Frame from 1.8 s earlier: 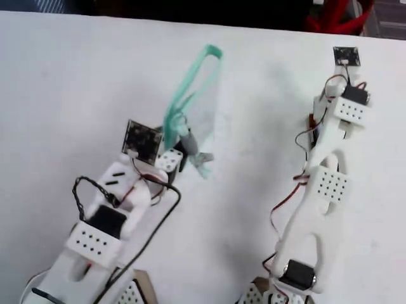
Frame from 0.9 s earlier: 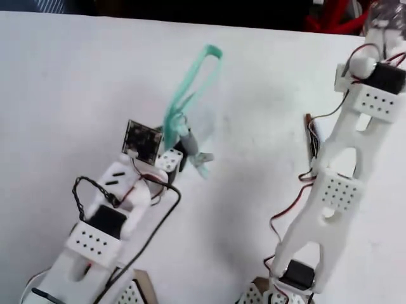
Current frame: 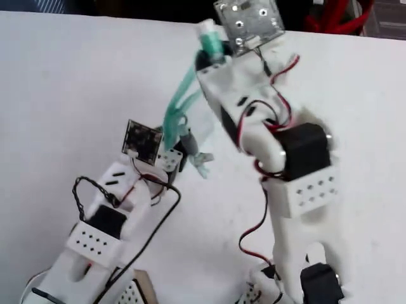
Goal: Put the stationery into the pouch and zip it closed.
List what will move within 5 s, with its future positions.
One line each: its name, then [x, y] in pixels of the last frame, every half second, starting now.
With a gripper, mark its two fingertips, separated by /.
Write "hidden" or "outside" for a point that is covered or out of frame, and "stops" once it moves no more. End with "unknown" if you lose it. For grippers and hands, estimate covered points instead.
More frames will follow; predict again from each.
green and white glue stick: [212, 42] [199, 30] [209, 39] hidden hidden hidden hidden hidden hidden hidden hidden
pale pink and blue pen: hidden [325, 154] [325, 154] [325, 154] hidden hidden [325, 154] [325, 154] [334, 145] [346, 135] [338, 89]
right gripper: [200, 51]/[222, 42] [187, 30]/[208, 26] [198, 38]/[218, 35] [194, 54]/[223, 45] [236, 68]/[273, 63] [279, 115]/[313, 119] [320, 142]/[347, 152] [328, 156]/[349, 165] [335, 156]/[351, 163] [344, 154]/[355, 158] [332, 119]/[343, 121]

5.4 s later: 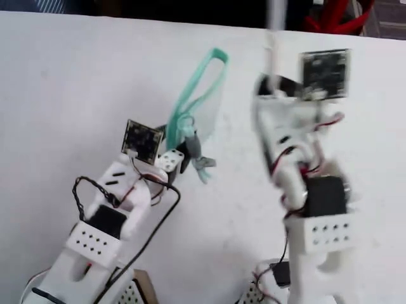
pale pink and blue pen: [274, 41] [190, 30] [213, 32] [210, 35] [207, 37] hidden [229, 116] hidden hidden hidden hidden
right gripper: [265, 76]/[280, 76] [187, 46]/[201, 44] [207, 48]/[219, 48] [206, 52]/[218, 50] [205, 55]/[217, 53] [206, 57]/[212, 57] [244, 94]/[259, 92] [253, 114]/[271, 111] [242, 122]/[260, 118] [233, 129]/[250, 124] [231, 127]/[249, 122]

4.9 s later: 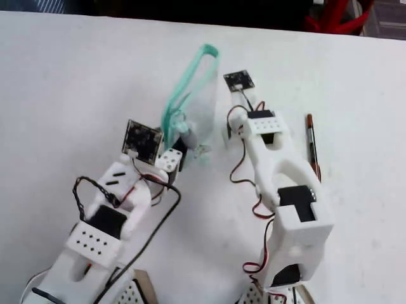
pale pink and blue pen: hidden hidden hidden hidden [252, 109] [271, 79] [273, 79] [262, 56] [226, 22] [198, 16] [205, 27]
right gripper: [232, 129]/[250, 125] [228, 116]/[245, 112] [233, 100]/[251, 98] [241, 98]/[254, 97] [249, 96]/[257, 96] [267, 66]/[276, 66] [269, 66]/[279, 65] [253, 49]/[268, 47] [214, 16]/[232, 15] [189, 12]/[205, 12] [219, 34]/[237, 35]

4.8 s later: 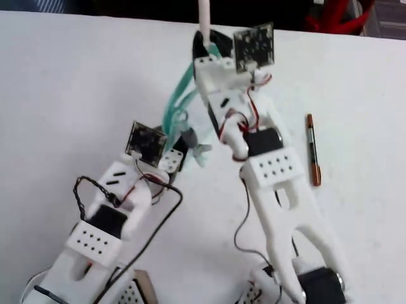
red and black pen: [313, 149] [313, 149] [313, 149] hidden hidden hidden [323, 144] [320, 129] [308, 110] [262, 58] [222, 21]
right gripper: [198, 31]/[211, 30] [252, 39]/[275, 42] [306, 47]/[338, 55] [322, 74]/[353, 81] [313, 113]/[337, 118] [310, 136]/[327, 137] [316, 133]/[324, 131] [314, 119]/[322, 117] [303, 100]/[313, 98] [256, 55]/[269, 53] [216, 20]/[230, 18]

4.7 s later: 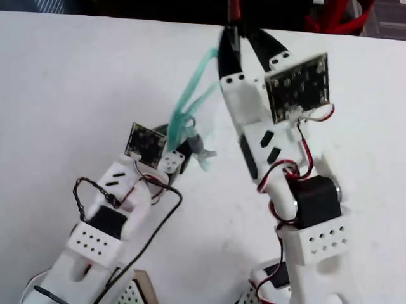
red and black pen: [235, 24] [214, 18] [200, 19] [209, 42] hidden hidden hidden hidden hidden hidden hidden
left gripper: [181, 123]/[187, 128] [181, 123]/[187, 128] [181, 123]/[187, 128] [181, 123]/[187, 128] [181, 123]/[187, 128] [181, 123]/[187, 128] [181, 123]/[186, 128] [179, 123]/[184, 128] [166, 117]/[186, 127] [167, 112]/[190, 126] [174, 113]/[188, 122]
right gripper: [228, 27]/[243, 25] [208, 16]/[222, 13] [193, 15]/[207, 11] [202, 48]/[219, 41] [204, 78]/[237, 62] [195, 115]/[221, 101] [189, 124]/[209, 112] [184, 125]/[197, 116] [186, 124]/[195, 118] [190, 124]/[198, 119] [190, 117]/[197, 113]

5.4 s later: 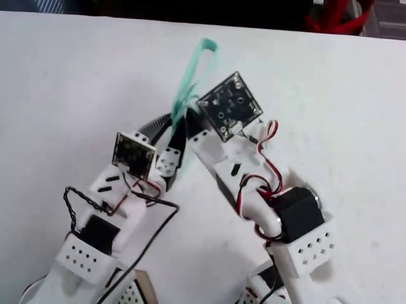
translucent pouch with mint zipper: [193, 105] [198, 107] [202, 108] [201, 108] [199, 108] [198, 107] [196, 106] [199, 107] [203, 107] stops
left gripper: [176, 113]/[183, 116] [181, 119]/[189, 122] [185, 123]/[193, 126] [184, 123]/[193, 126] [184, 123]/[192, 125] [183, 121]/[191, 124] [181, 120]/[190, 122] [183, 122]/[191, 124] [185, 124]/[193, 126] stops
right gripper: [188, 108]/[196, 104] [209, 100]/[224, 93] [221, 99]/[240, 90] [202, 120]/[215, 112] [206, 107]/[213, 104] [209, 87]/[216, 83] [212, 67]/[219, 63] [240, 56]/[256, 51] [267, 45]/[293, 39] [246, 71]/[269, 58] [203, 110]/[218, 89]

